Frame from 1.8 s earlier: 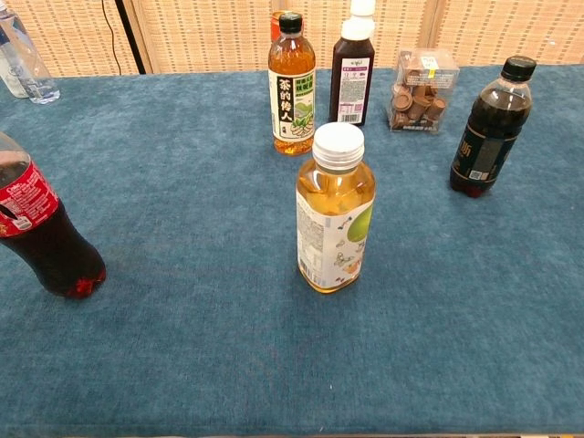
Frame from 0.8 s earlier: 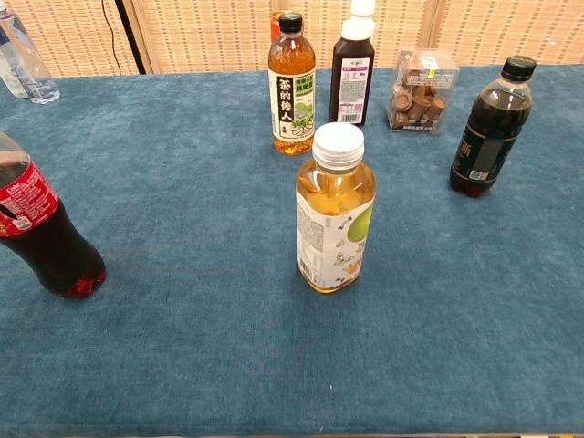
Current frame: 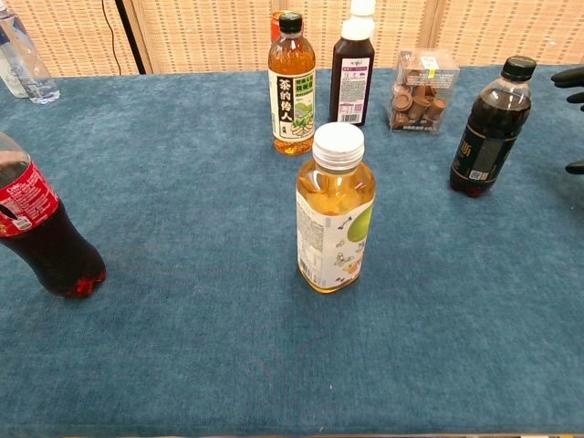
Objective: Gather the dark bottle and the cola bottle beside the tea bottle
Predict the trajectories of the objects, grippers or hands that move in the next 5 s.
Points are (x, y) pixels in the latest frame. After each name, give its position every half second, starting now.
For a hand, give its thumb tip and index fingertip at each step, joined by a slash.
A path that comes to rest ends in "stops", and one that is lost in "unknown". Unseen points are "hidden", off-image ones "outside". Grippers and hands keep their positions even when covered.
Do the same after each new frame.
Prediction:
dark bottle with black cap: (491, 128) (491, 128) (487, 127) (489, 123) (524, 112) (527, 141) (481, 180) (430, 203) (401, 208) (394, 200) (393, 194)
right robot hand: (567, 168)/(552, 78) (530, 155)/(520, 75) (495, 151)/(490, 85) (481, 146)/(487, 91) (518, 132)/(527, 77) (520, 173)/(512, 110) (474, 220)/(455, 150) (423, 243)/(404, 172) (395, 245)/(382, 176) (399, 230)/(376, 157) (415, 216)/(377, 135)

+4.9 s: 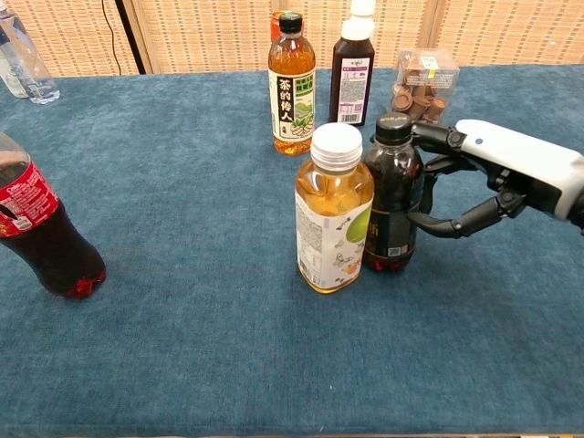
dark bottle with black cap: (391, 193) (397, 195) (404, 198) stops
cola bottle with red label: (32, 208) (32, 208) (32, 208) (32, 208) (32, 208) (34, 202) (40, 186) (136, 172) (206, 186) (232, 181) (237, 181)
right robot hand: (408, 215)/(372, 139) (444, 221)/(394, 121) outside outside outside outside outside outside outside outside outside
left robot hand: outside outside outside outside outside (37, 251)/(60, 145) (63, 238)/(97, 189) (166, 243)/(196, 192) (228, 255)/(252, 205) (252, 251)/(274, 194) (245, 247)/(265, 165)

